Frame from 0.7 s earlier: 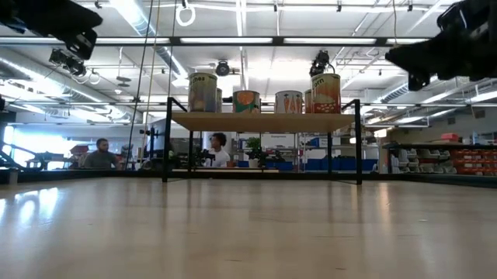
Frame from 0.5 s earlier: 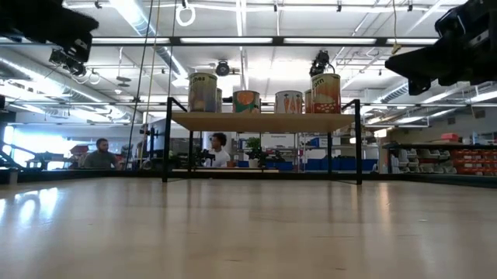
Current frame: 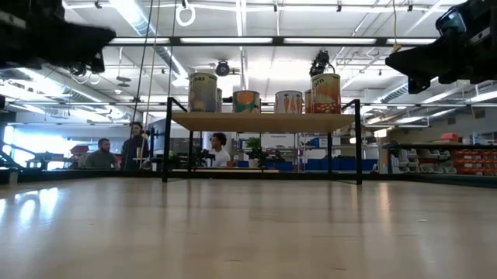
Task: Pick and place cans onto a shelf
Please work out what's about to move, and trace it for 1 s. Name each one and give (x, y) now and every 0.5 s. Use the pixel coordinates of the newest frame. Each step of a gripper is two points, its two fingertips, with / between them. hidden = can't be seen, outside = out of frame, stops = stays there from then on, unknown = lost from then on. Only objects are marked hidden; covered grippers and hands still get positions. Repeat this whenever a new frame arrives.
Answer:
robot's left gripper: (113, 35)/(110, 33) (114, 64)/(110, 63) (114, 64)/(110, 63)

